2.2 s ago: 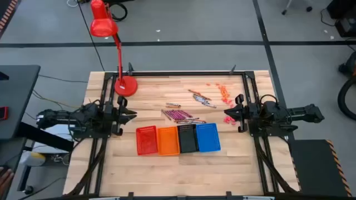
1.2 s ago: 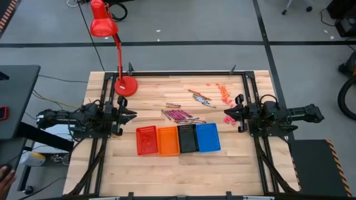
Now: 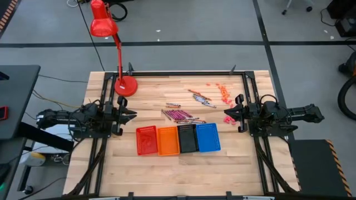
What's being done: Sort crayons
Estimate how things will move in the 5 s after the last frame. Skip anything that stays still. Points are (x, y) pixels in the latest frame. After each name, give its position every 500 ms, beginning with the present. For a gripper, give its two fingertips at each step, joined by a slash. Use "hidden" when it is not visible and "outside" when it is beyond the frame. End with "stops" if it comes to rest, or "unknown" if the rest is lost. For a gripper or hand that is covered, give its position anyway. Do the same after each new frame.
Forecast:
robot's left gripper: (137, 114)/(137, 116) (137, 114)/(137, 116) (133, 111)/(133, 113) (133, 111)/(133, 113) (126, 94)/(126, 96) (118, 84)/(118, 86) (128, 86)/(129, 88) (138, 87)/(139, 89) stops
robot's right gripper: (224, 112)/(224, 111) (224, 112)/(224, 110) (226, 109)/(226, 108) (236, 100)/(236, 99) (222, 92)/(223, 91) (207, 92)/(208, 92) (208, 103)/(208, 102) (211, 107)/(212, 104) (212, 109)/(212, 108) (212, 109)/(212, 108) (209, 112)/(209, 111)

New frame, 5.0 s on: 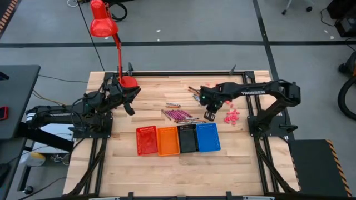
gray crayon: (199, 99) (199, 99) (199, 99) (199, 99) (199, 99) (199, 99) (199, 99) hidden hidden (199, 111) (199, 111)
robot's right gripper: (209, 112)/(209, 111) (215, 136)/(215, 135) (214, 138)/(215, 136) (204, 119)/(206, 116) (202, 107)/(203, 104) (201, 103)/(202, 100) (200, 103)/(202, 100) (202, 109)/(203, 106) (200, 109)/(201, 106) (200, 109)/(201, 105) (203, 108)/(203, 106)

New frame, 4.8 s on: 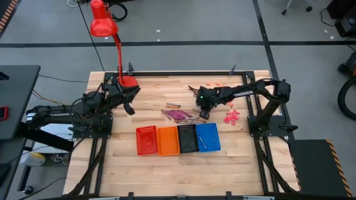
robot's right gripper: (202, 109)/(203, 106) (203, 107)/(203, 107) (202, 106)/(202, 106) (206, 121)/(207, 120) (210, 134)/(211, 133) (204, 122)/(205, 119) (205, 104)/(206, 101) (207, 98)/(208, 94) (209, 101)/(210, 97) (209, 100)/(209, 98) (208, 97)/(209, 96)

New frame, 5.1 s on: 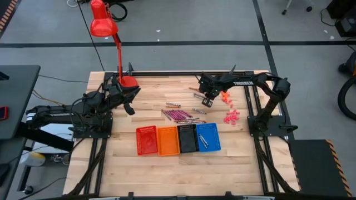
robot's right gripper: (208, 97)/(208, 96) (198, 114)/(198, 113) (197, 122)/(196, 121) (193, 135)/(192, 134) (189, 133)/(186, 131) (191, 113)/(189, 109) (202, 102)/(203, 98) (202, 96)/(203, 93) stops

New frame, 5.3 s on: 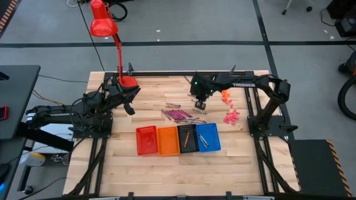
blue crayon: (204, 139) (204, 139) (207, 139) (210, 138) stops
brown crayon: (195, 97) hidden hidden (176, 143) stops
robot's right gripper: (196, 100)/(196, 99) (177, 120)/(176, 119) (173, 139)/(172, 138) (171, 137)/(168, 135) (175, 113)/(174, 109) (191, 102)/(192, 99) (197, 104)/(199, 101) (199, 106)/(201, 103) (201, 106)/(201, 105) (201, 106)/(201, 106) (212, 123)/(213, 122)

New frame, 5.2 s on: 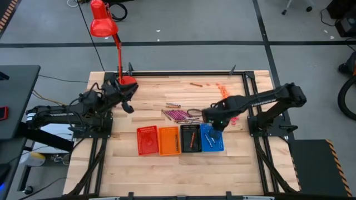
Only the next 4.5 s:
robot's left gripper: (137, 83)/(138, 85) (135, 81)/(137, 83) (151, 85)/(152, 87) (164, 91)/(165, 93) (169, 90)/(169, 92) (173, 95)/(173, 97) (174, 102)/(174, 104) (172, 103)/(173, 106) stops
robot's right gripper: (217, 129)/(217, 128) (215, 135)/(216, 132) (206, 119)/(207, 116) (201, 106)/(202, 103) (205, 106)/(206, 103) (203, 102)/(204, 98) stops

